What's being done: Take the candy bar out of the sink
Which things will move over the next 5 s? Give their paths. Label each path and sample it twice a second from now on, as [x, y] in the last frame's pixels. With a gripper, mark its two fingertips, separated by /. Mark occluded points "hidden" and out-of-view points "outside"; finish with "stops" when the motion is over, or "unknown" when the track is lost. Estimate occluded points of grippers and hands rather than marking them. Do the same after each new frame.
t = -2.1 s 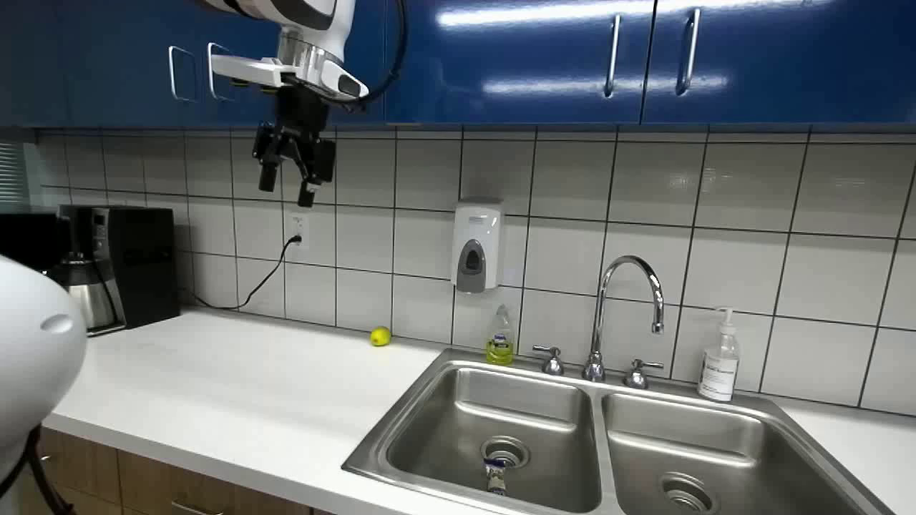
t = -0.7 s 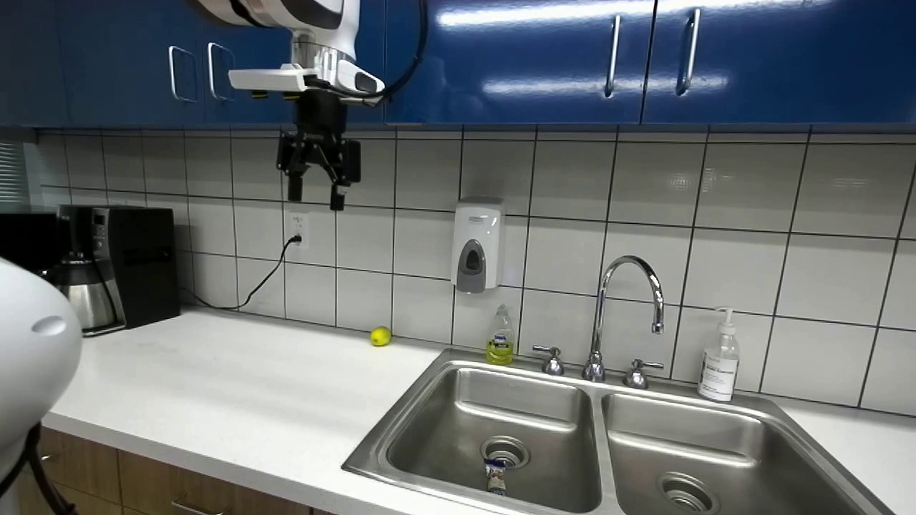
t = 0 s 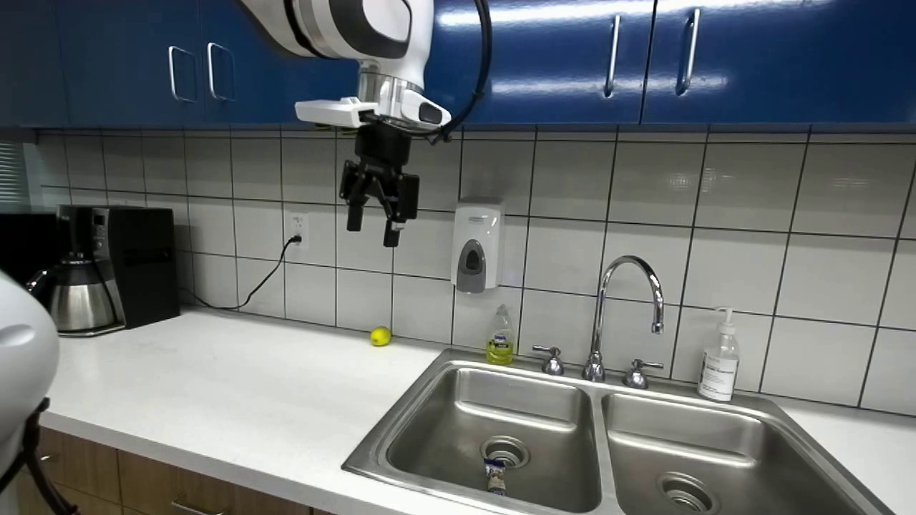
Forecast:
gripper: [393, 246]/[356, 232] [441, 283]/[403, 265] [475, 322]/[436, 305] [488, 353]/[449, 337] [505, 385]/[464, 368] [508, 411]/[465, 394] [512, 431]/[469, 414] [513, 428]/[471, 412] [521, 439]/[476, 428] [528, 461]/[484, 451] [529, 475]/[485, 467]

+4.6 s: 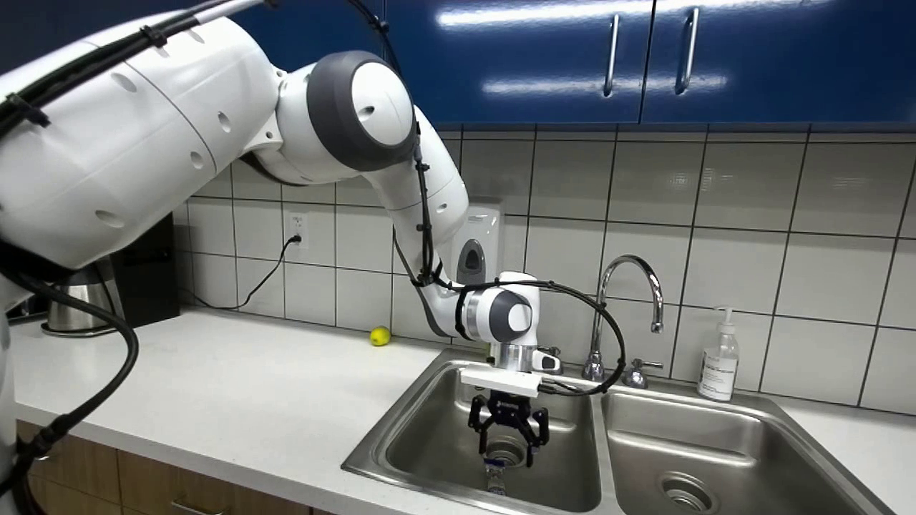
wrapped candy bar: [495, 478] [495, 478] [495, 478] [495, 478] [495, 478] [496, 477] [496, 472] [489, 441] [480, 410] [439, 394] [376, 393]
gripper: [529, 465]/[485, 455] [529, 476]/[485, 469] [527, 487]/[483, 481] [526, 486]/[483, 481] [519, 490]/[485, 486] [504, 491]/[490, 489] [506, 485]/[491, 483] [506, 442]/[491, 440] [492, 411]/[477, 410] [452, 390]/[438, 390] [389, 392]/[374, 394]

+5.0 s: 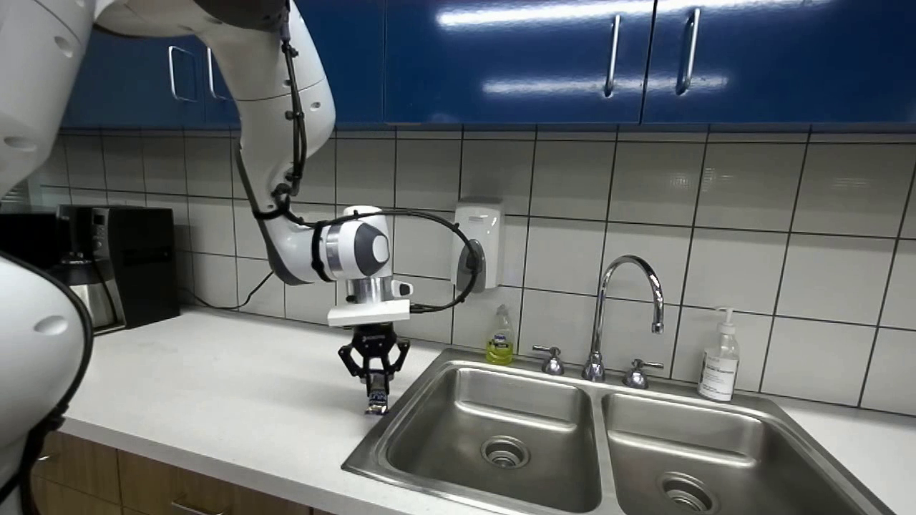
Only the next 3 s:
wrapped candy bar: [376, 393] [336, 397] [324, 406] [321, 414] stops
gripper: [389, 392]/[374, 394] [340, 398]/[325, 401] [332, 404]/[317, 407] [331, 411]/[315, 414] [339, 409]/[306, 416] [345, 394]/[299, 403] [342, 379]/[299, 379]

